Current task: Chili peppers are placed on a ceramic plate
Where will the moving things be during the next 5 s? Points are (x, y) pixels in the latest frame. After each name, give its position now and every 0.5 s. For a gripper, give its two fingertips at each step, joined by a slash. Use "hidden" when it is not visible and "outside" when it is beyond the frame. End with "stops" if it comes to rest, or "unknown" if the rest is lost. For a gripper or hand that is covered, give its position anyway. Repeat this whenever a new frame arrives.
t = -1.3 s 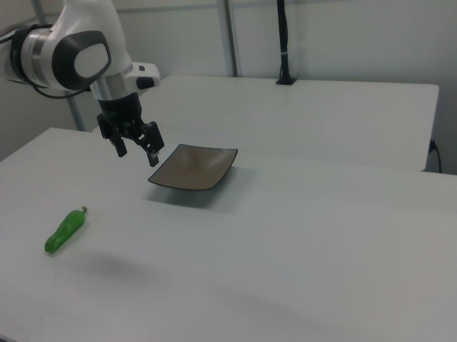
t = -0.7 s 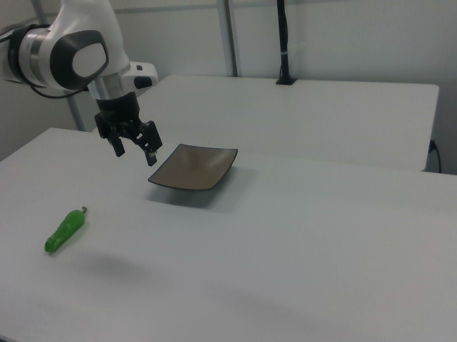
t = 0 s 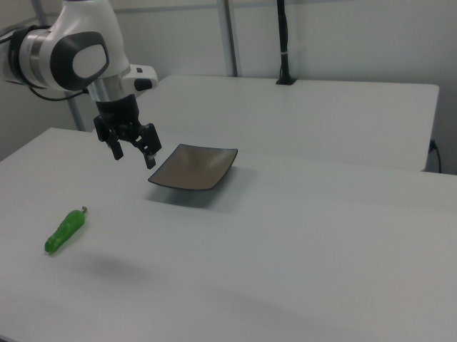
green chili pepper: (66, 230) (66, 230) (66, 230) (66, 230) (66, 230) (66, 228) (66, 226) (98, 204) (133, 179) (165, 168) (193, 170)
gripper: (152, 167)/(122, 159) (129, 172)/(98, 165) (107, 186)/(76, 180) (88, 203)/(57, 198) (81, 221)/(51, 215) (75, 232)/(56, 229) (73, 230)/(62, 228) (92, 197)/(81, 195) (139, 174)/(128, 172) (174, 167)/(164, 164) (192, 162)/(178, 157)

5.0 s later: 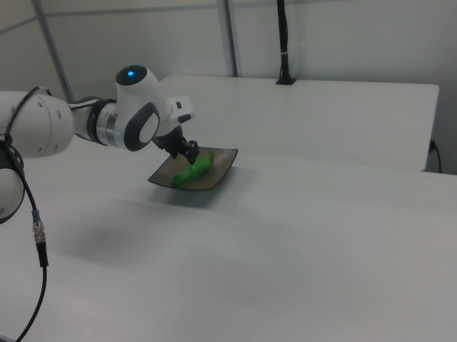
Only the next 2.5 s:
gripper: (193, 162)/(177, 157) (197, 160)/(172, 152) (176, 177)/(150, 169) (167, 188)/(138, 179) (152, 176)/(121, 166) (148, 174)/(117, 166)

